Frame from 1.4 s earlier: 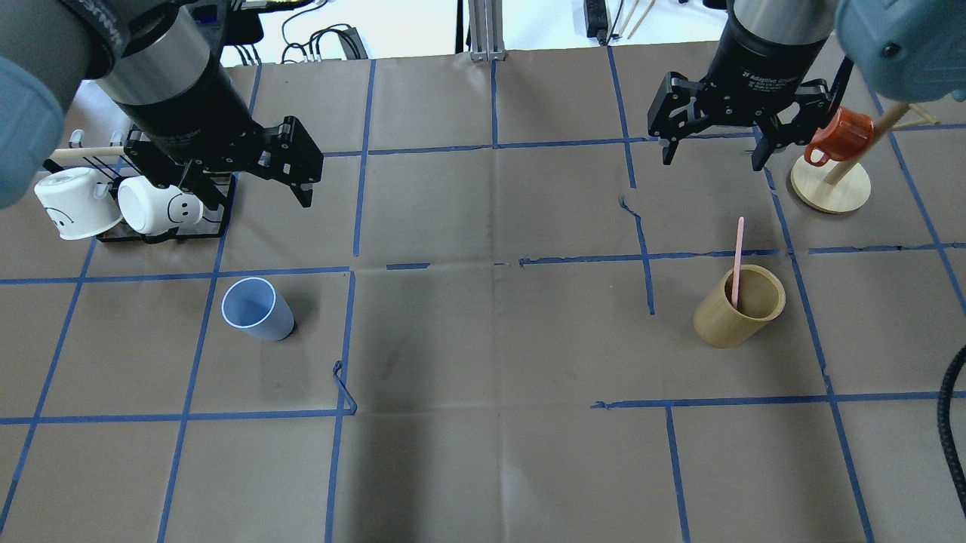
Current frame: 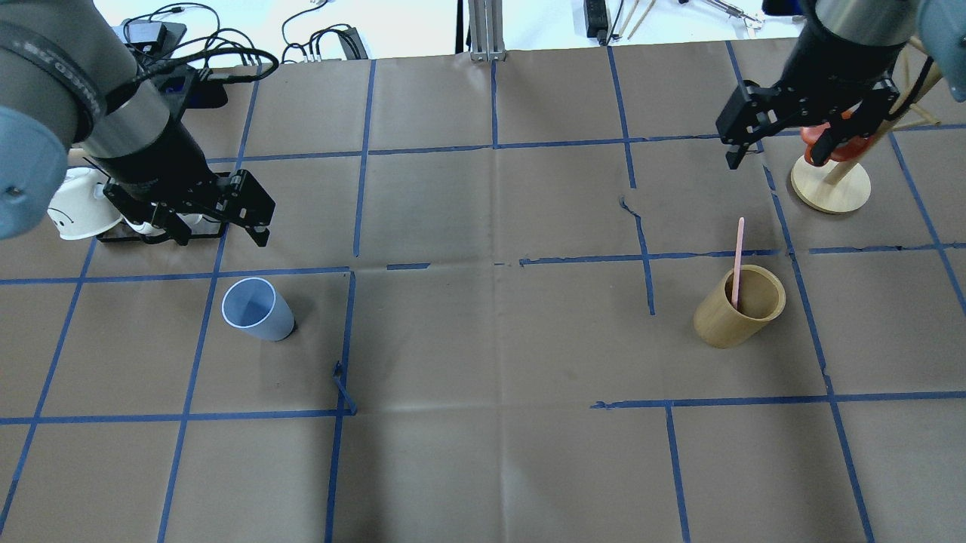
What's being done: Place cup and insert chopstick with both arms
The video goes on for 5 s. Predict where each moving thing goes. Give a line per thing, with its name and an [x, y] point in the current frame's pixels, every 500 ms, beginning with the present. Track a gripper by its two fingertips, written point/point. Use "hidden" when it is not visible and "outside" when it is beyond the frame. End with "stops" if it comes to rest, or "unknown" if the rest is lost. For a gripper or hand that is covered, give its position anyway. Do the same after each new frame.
light blue cup: [258, 309] [258, 309] [258, 309] [261, 306] [296, 287] [388, 256] [475, 249] [484, 248] [494, 248] stops
pink chopstick: [737, 271] [737, 271] [737, 271] [737, 271] [734, 273] [738, 267] [752, 240] [734, 214] [716, 188] [662, 153] [563, 141]
robot's left gripper: [192, 239]/[264, 240] [236, 288]/[295, 289] [264, 309]/[305, 309] [283, 308]/[289, 308] [303, 283]/[306, 283] [415, 241]/[418, 241] [500, 239]/[503, 238] [505, 241]/[520, 237] [464, 215]/[519, 200] [357, 183]/[429, 172] [267, 174]/[348, 172]
robot's right gripper: [731, 163]/[809, 160] [752, 188]/[824, 184] [725, 214]/[793, 209] [709, 230]/[772, 223] [718, 233]/[749, 230] [737, 217]/[742, 216] [771, 156]/[776, 155] [779, 108]/[785, 108] [728, 99]/[734, 99] [687, 73]/[692, 74] [563, 55]/[568, 55]

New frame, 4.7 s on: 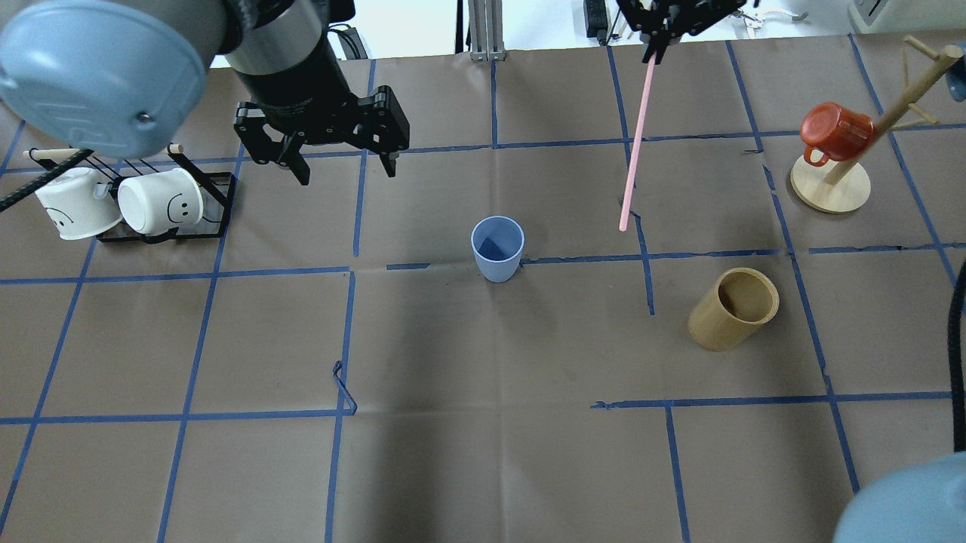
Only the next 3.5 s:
pink chopstick: [637, 139] [521, 143] [495, 163] [493, 183] [496, 201] [497, 210] stops
robot's left gripper: [315, 178]/[392, 170] [255, 178]/[336, 178] [228, 183]/[311, 185] stops
robot's right gripper: [648, 60]/[653, 60] [524, 66]/[528, 66] [494, 98]/[498, 98] [495, 124]/[499, 124] [496, 142]/[503, 143] [488, 114]/[539, 118] [566, 79]/[639, 82] [649, 124]/[729, 126]

